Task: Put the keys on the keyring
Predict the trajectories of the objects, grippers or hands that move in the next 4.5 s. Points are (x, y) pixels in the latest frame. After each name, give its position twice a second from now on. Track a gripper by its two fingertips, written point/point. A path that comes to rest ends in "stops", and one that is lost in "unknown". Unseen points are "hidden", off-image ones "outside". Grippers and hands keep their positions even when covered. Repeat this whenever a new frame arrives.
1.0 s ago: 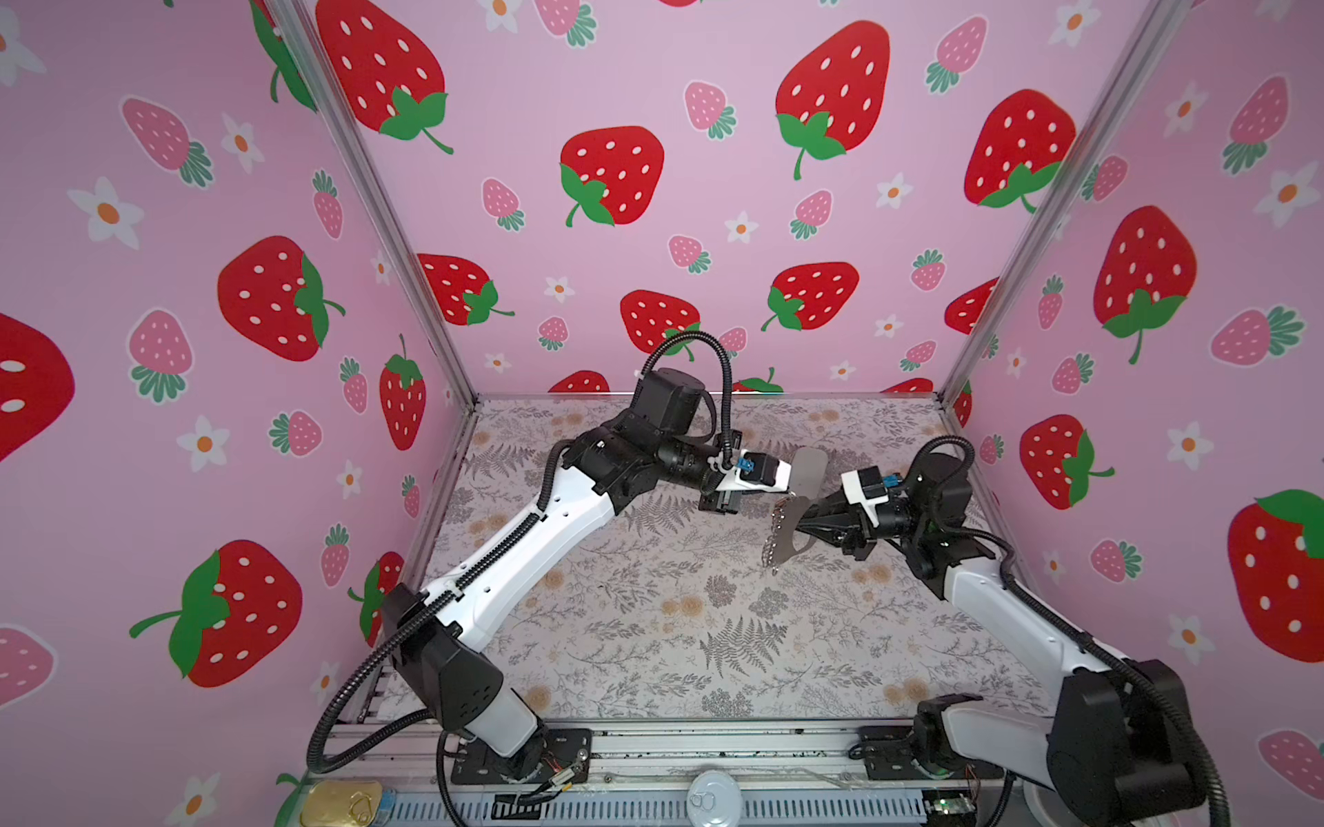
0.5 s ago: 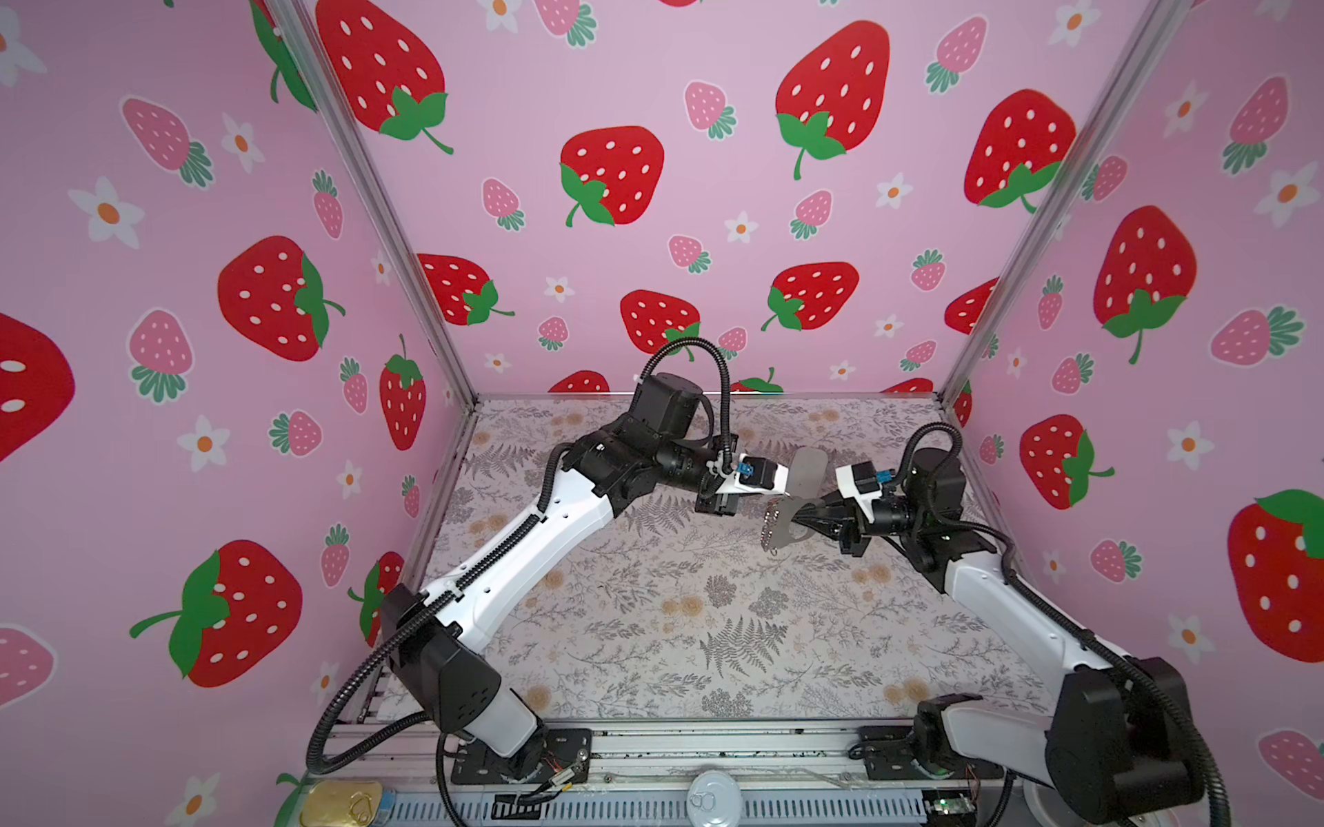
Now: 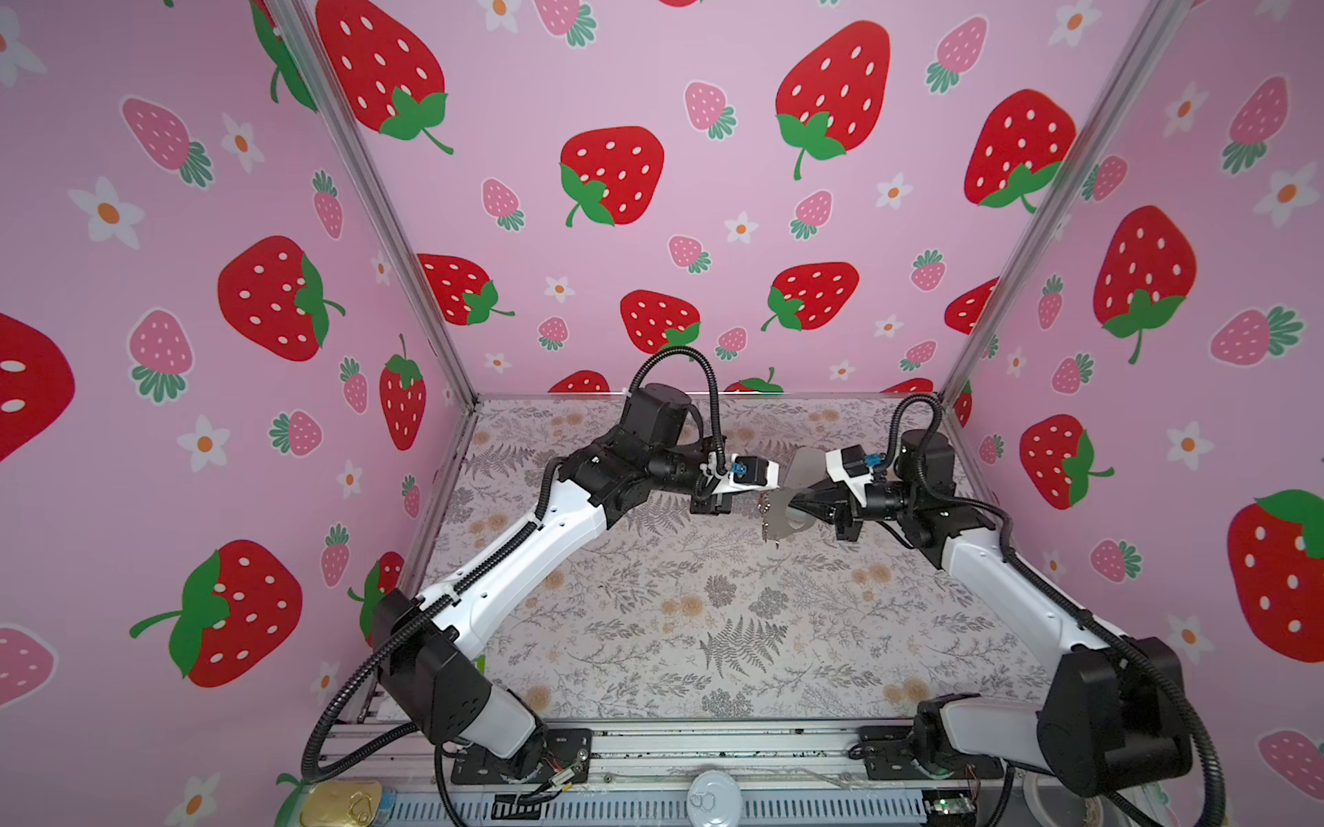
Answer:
metal keyring plate with rings: (788, 504) (772, 500) (765, 527) (759, 530) (752, 531) stops
key with red tag: (772, 544) (745, 519) (724, 525) (719, 533) (710, 541) (708, 536) stops
robot's left gripper: (769, 484)/(769, 484) (736, 449)/(742, 479) (705, 460)/(717, 486) (677, 449)/(694, 470) (660, 448)/(679, 467) (663, 456)/(681, 476) (669, 454)/(687, 473) (583, 468)/(609, 476) (538, 507)/(570, 508) (538, 517)/(575, 517)
robot's right gripper: (785, 500)/(785, 500) (766, 493)/(766, 492) (757, 520)/(757, 520) (753, 514)/(753, 514) (742, 523)/(742, 522) (747, 518)/(751, 504) (738, 500)/(752, 461) (813, 466)/(856, 441) (859, 520)/(907, 515) (857, 508)/(905, 502)

